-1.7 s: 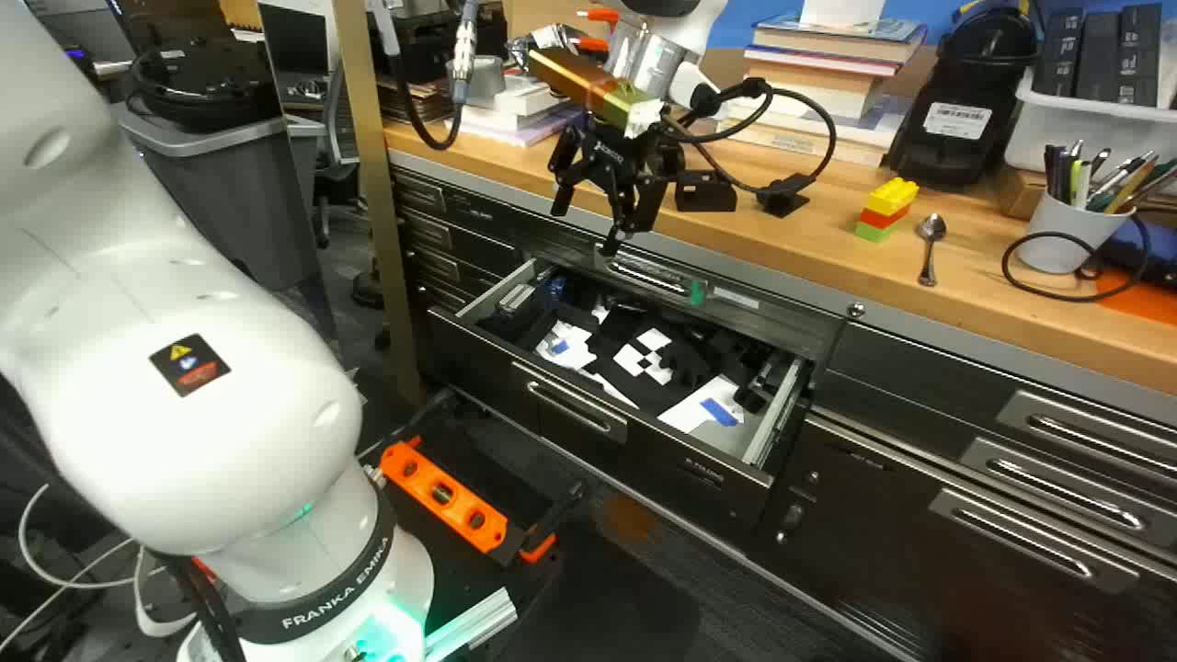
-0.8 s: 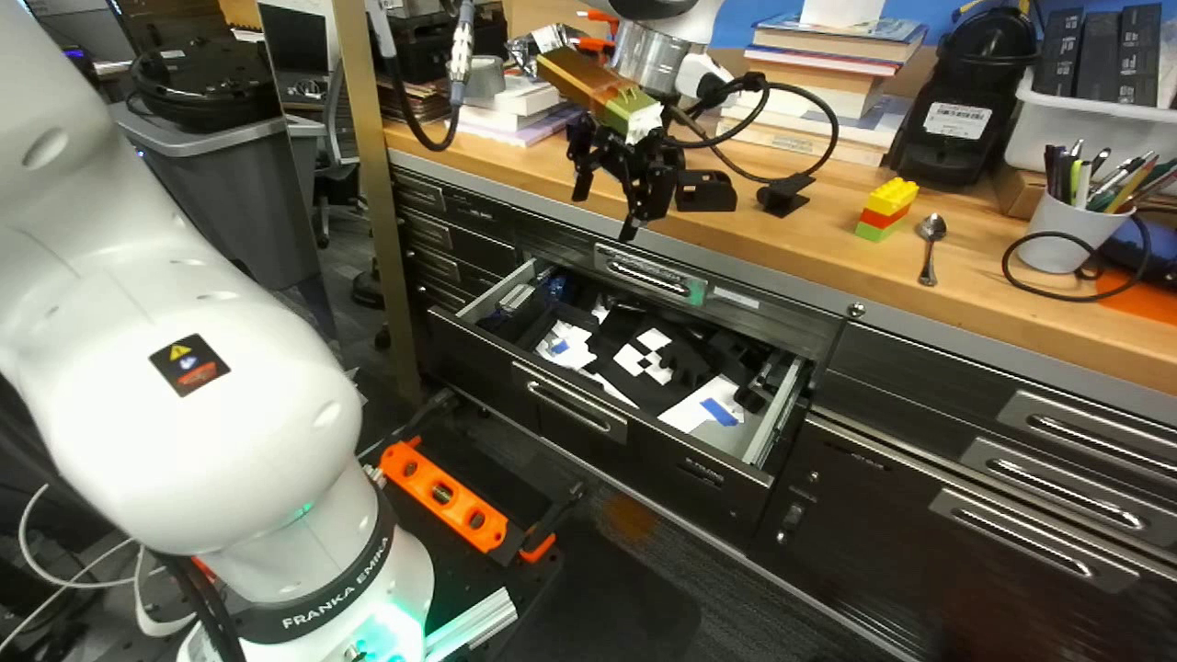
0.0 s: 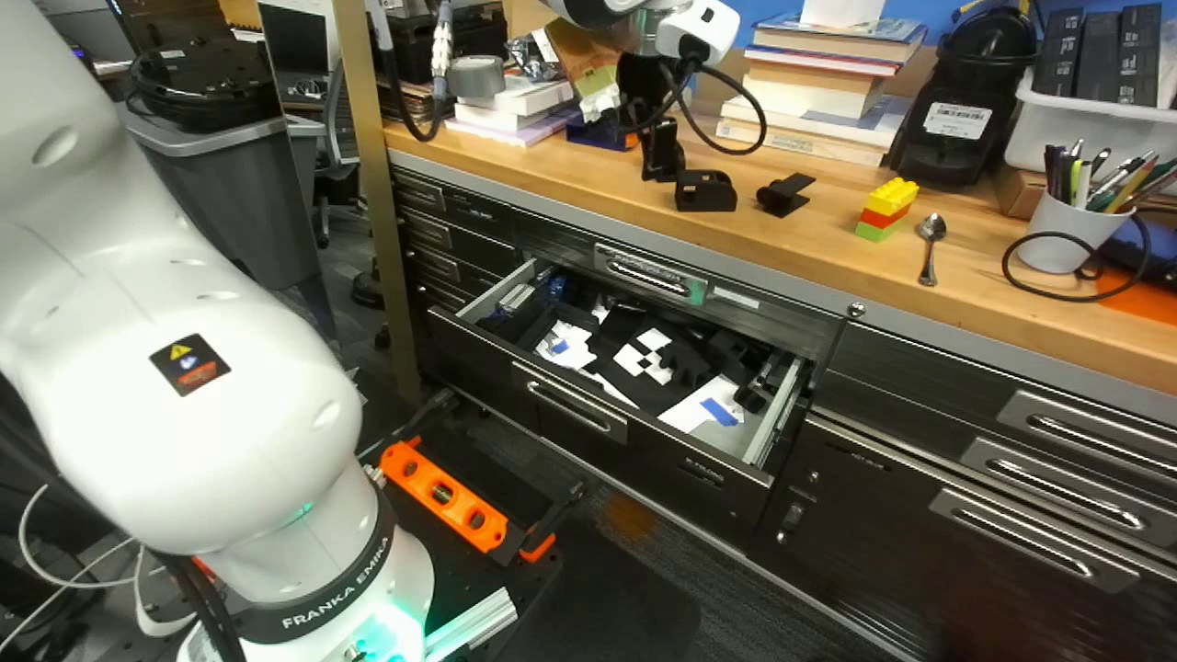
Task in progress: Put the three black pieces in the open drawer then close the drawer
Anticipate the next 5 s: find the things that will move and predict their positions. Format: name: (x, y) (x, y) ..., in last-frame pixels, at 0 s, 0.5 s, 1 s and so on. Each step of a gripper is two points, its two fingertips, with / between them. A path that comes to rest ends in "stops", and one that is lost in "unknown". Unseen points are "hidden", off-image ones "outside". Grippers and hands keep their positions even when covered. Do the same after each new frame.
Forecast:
black boxy plastic piece: (704, 191) (704, 191) (704, 191) (704, 191) (704, 193) (702, 205) (701, 217) (696, 272) (691, 327) (697, 358) (711, 373)
gripper: (650, 177)/(626, 136) (678, 172)/(663, 135) (695, 180)/(683, 149) (707, 197)/(694, 168) (716, 209)/(707, 189) (716, 215)/(709, 198) (710, 241)/(707, 220) (669, 307)/(676, 284) (664, 336)/(680, 314) (702, 360)/(724, 338) (719, 402)/(740, 380)

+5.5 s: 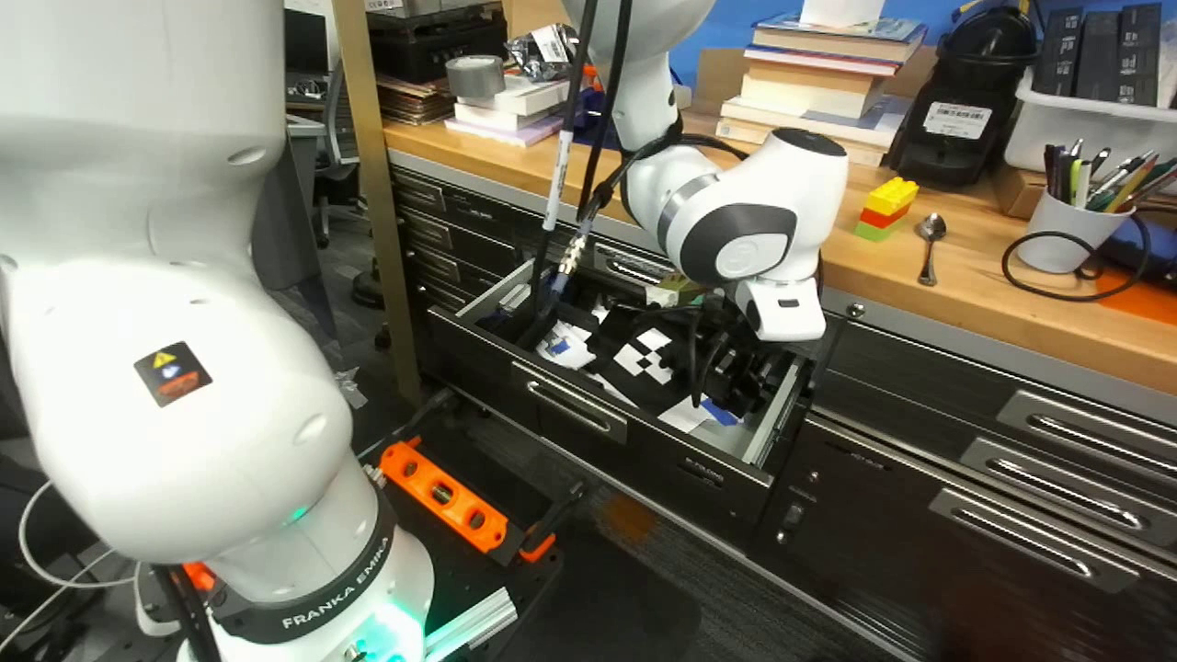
gripper: (720, 407)/(738, 386) (711, 395)/(737, 359) (710, 361)/(733, 321) (700, 302)/(716, 256) (703, 204)/(702, 155) (743, 176)/(718, 139) (814, 172)/(765, 154) (835, 196)/(780, 179) (831, 200)/(777, 180) (820, 213)/(767, 190) (818, 217)/(766, 194)

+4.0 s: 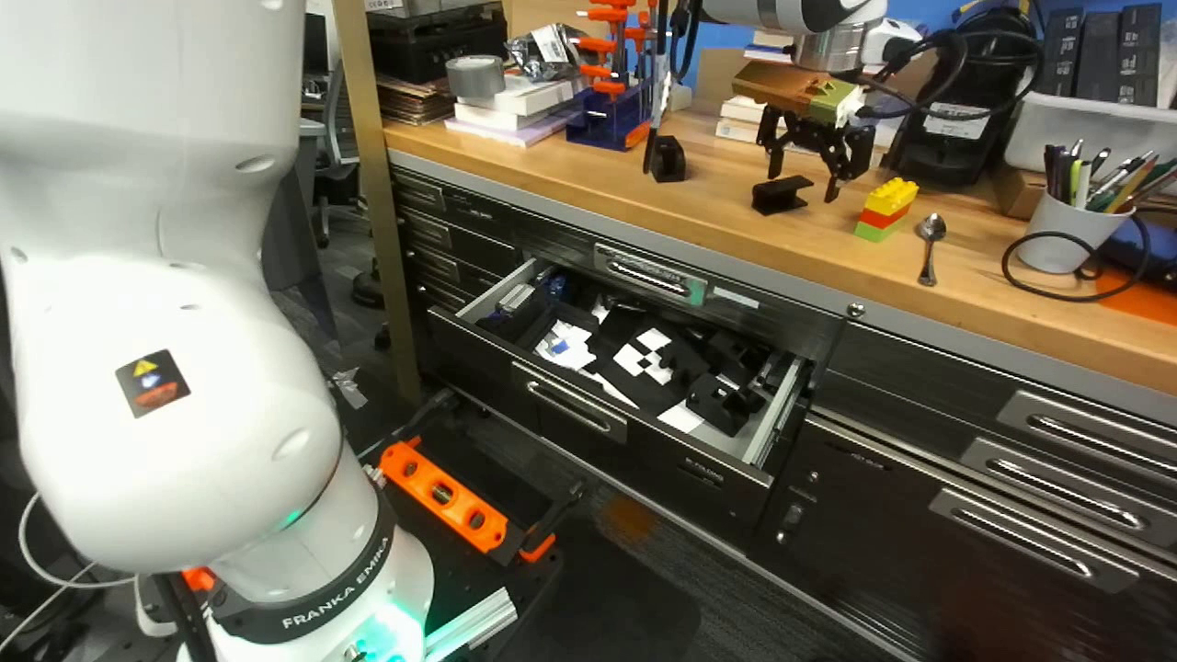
black bracket piece: (780, 195) (779, 196) (778, 197) (779, 199) (784, 204) (769, 208) (732, 222) (667, 265) (623, 306) (612, 323) (611, 330)
gripper: (831, 200)/(777, 180) (820, 213)/(767, 190) (818, 217)/(766, 194) (808, 222)/(773, 206) (802, 220)/(778, 209) (791, 221)/(770, 208) (746, 241)/(726, 227) (681, 283)/(665, 266) (633, 322)/(621, 305) (615, 349)/(604, 331) (611, 352)/(601, 335)

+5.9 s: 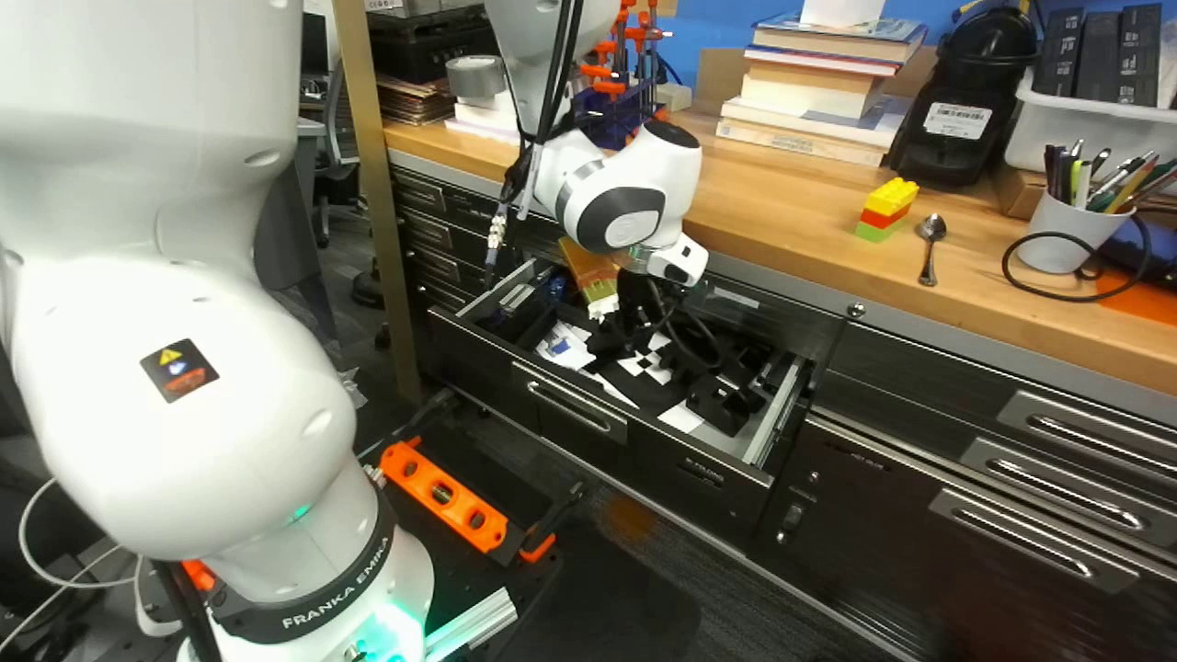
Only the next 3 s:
gripper: (625, 355)/(609, 325) (629, 350)/(609, 312) (626, 328)/(604, 288) (649, 261)/(620, 221) (670, 206)/(628, 177) (676, 175)/(622, 171) (692, 141)/(633, 152)

